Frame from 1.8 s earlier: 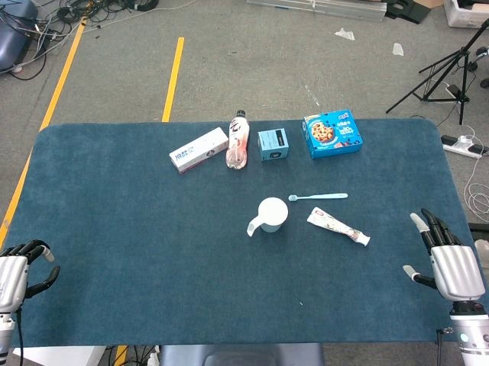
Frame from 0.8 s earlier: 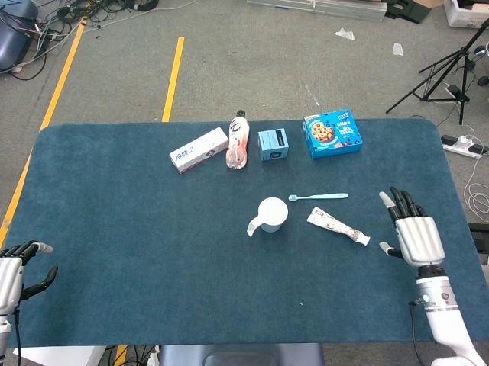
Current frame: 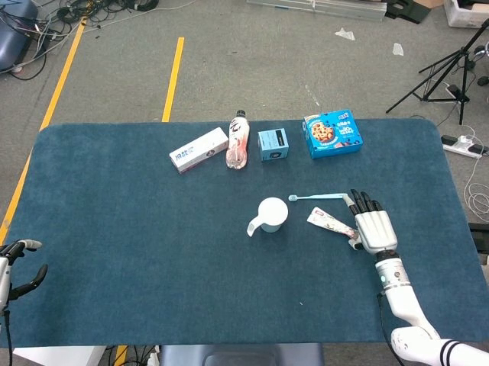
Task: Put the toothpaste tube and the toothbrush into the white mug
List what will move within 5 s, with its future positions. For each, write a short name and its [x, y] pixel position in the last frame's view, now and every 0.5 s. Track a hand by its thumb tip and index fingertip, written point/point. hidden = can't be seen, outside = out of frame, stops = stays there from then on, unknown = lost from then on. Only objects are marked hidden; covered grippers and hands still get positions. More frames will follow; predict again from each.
white toothpaste tube: [337, 226] [340, 217] [342, 210] [343, 209] [342, 209] [342, 209] [343, 209] [340, 210] [344, 205] [343, 197] [324, 191]
right robot hand: [351, 241]/[344, 196] [358, 231]/[353, 187] [360, 225]/[358, 181] [353, 223]/[352, 185] [348, 218]/[349, 197] [352, 218]/[353, 204] [352, 216]/[353, 206] [349, 214]/[350, 206] [351, 209]/[351, 201] [349, 200]/[348, 193] [332, 195]/[331, 187]

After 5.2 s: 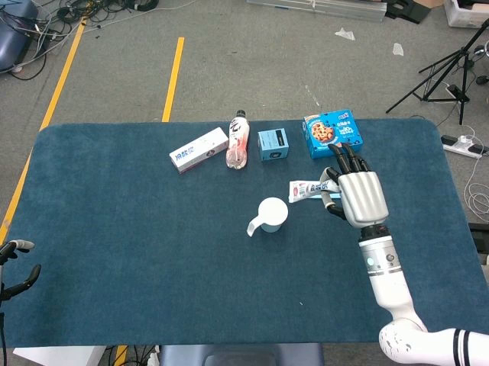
white toothpaste tube: [314, 188] [298, 198] [288, 204] [283, 206] [281, 207] stops
left robot hand: [39, 265]/[34, 246] [37, 265]/[31, 246] [32, 265]/[27, 246] [31, 265]/[24, 245] stops
right robot hand: [324, 193]/[322, 184] [307, 202]/[305, 193] [297, 207]/[295, 198] [291, 208]/[290, 199] [287, 211]/[285, 201] [281, 215]/[277, 203] [280, 216]/[270, 184] [292, 203]/[283, 168] [320, 187]/[314, 158] [331, 186]/[329, 166] [323, 193]/[321, 178]

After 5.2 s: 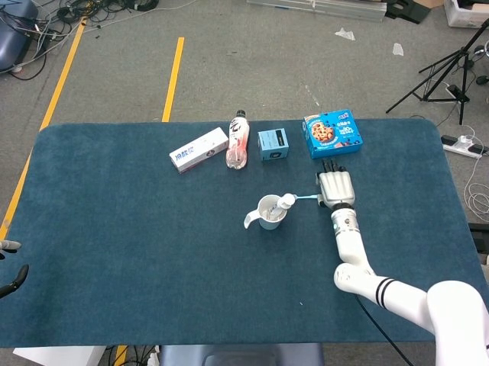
light blue toothbrush: [318, 197] [318, 197] [318, 197] [318, 197] [318, 197] [318, 197] [323, 191] [329, 185] [323, 176] [306, 172] [280, 180]
right robot hand: [319, 196]/[318, 183] [318, 198]/[317, 189] [317, 200]/[316, 191] [315, 200]/[314, 192] [313, 200]/[313, 194] [313, 200]/[313, 194] [317, 193]/[317, 186] [322, 185]/[323, 178] [314, 177]/[316, 170] [295, 172]/[296, 164] [271, 180]/[272, 171]

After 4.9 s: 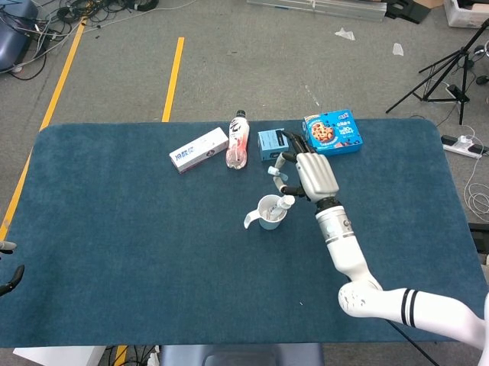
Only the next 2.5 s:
light blue toothbrush: [285, 178] [266, 188] [261, 197] [260, 205] stops
right robot hand: [276, 178]/[277, 169] [260, 188]/[260, 178] [256, 198]/[256, 187] [256, 206]/[256, 195] [263, 208]/[261, 192] [268, 206]/[261, 178]

